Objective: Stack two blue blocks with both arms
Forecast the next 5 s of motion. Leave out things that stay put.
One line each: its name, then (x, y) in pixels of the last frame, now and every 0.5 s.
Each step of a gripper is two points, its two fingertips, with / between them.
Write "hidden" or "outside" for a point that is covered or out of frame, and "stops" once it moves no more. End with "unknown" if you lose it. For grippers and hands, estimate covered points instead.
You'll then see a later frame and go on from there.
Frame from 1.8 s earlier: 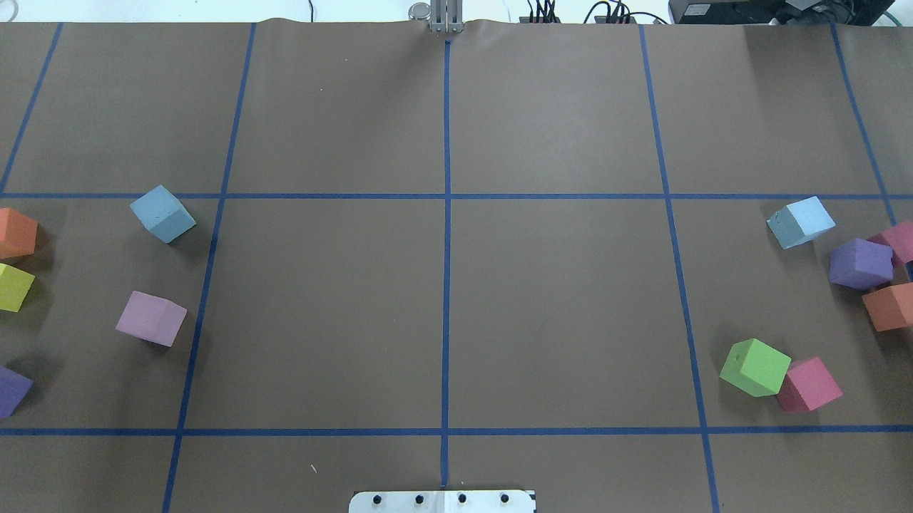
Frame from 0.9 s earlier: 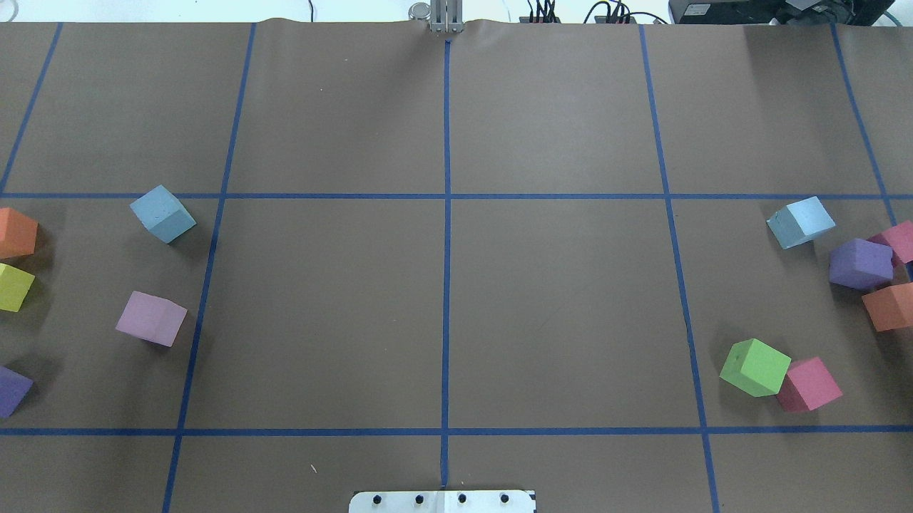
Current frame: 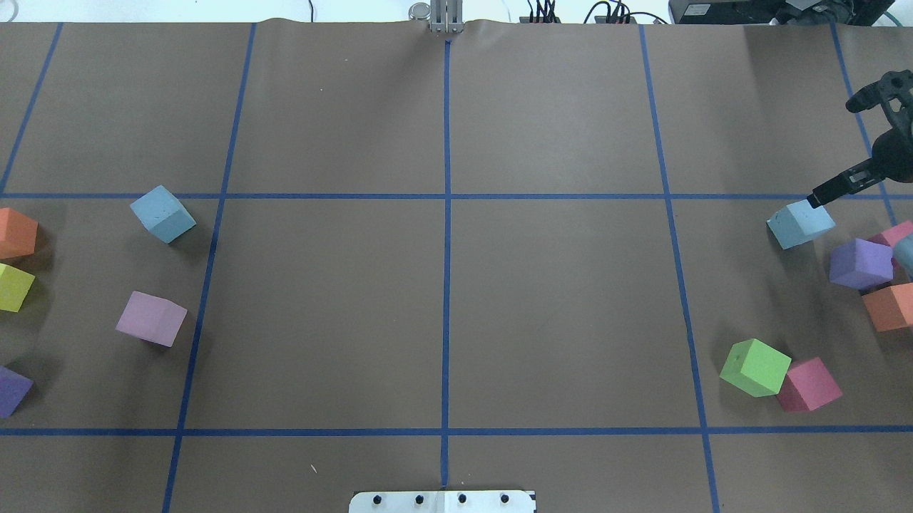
light blue block: (800, 222) (800, 222) (800, 222) (799, 222) (769, 203) (724, 184) (577, 202) (467, 250) (452, 267) (445, 276) (447, 275)
robot's right gripper: (811, 202)/(855, 183) (797, 208)/(842, 194) (781, 216)/(826, 202) (778, 228)/(822, 213) (776, 224)/(803, 214) (705, 186)/(732, 178) (559, 195)/(589, 195) (452, 246)/(485, 249) (429, 276)/(462, 278) (421, 276)/(468, 276) (414, 238)/(470, 239)

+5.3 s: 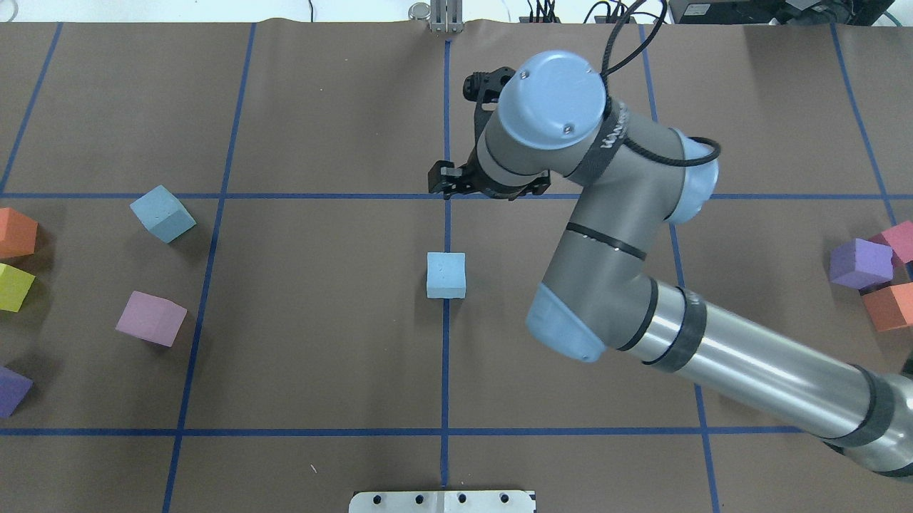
robot's left gripper: outside outside outside outside/(26, 146) (87, 156)/(114, 191) (120, 172)/(145, 206) (137, 193)/(164, 224) (146, 194)/(173, 224) (148, 199)/(175, 227) (151, 205)/(176, 230) (168, 200)/(188, 217)
robot's right gripper: (450, 195)/(508, 196) (616, 128)/(673, 123) (821, 129)/(877, 120) outside outside stops

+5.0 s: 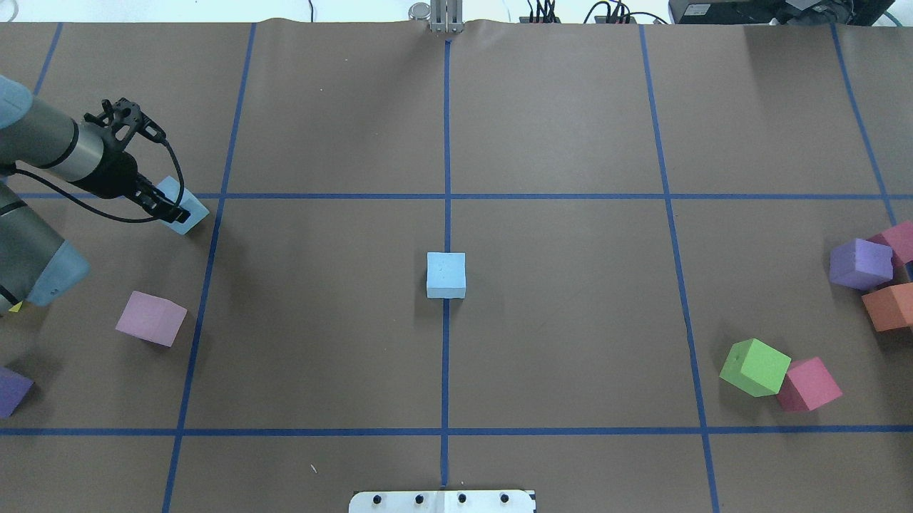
light blue block: (175, 205) (264, 185) (348, 208) (406, 235) (437, 250) (439, 254) stops
robot's left gripper: (167, 201)/(187, 218) (251, 185)/(276, 194) (343, 218)/(376, 220) (403, 255)/(439, 253) (428, 258)/(463, 255) (428, 262)/(463, 259) (423, 264)/(460, 261) (415, 266)/(471, 263) (404, 250)/(465, 251) (265, 190)/(324, 203) (57, 150)/(104, 180)

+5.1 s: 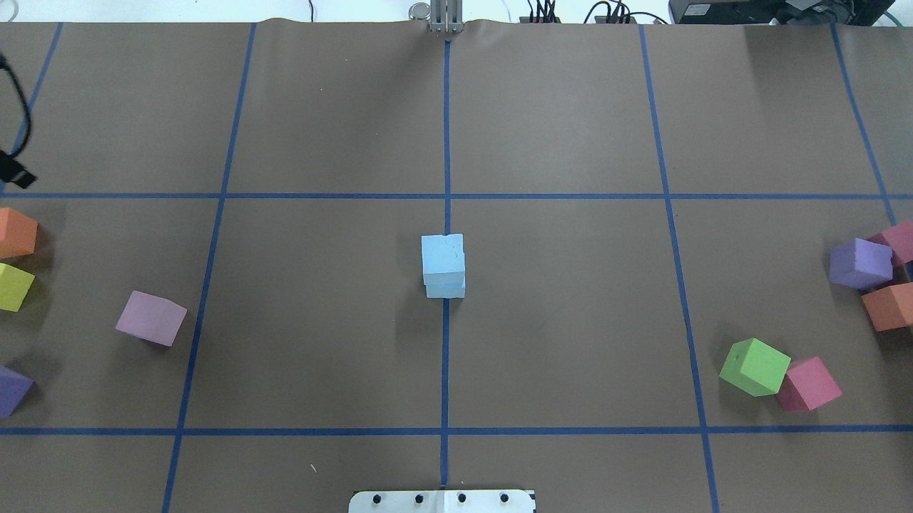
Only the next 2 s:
robot's left gripper: outside/(34, 181) outside outside outside outside

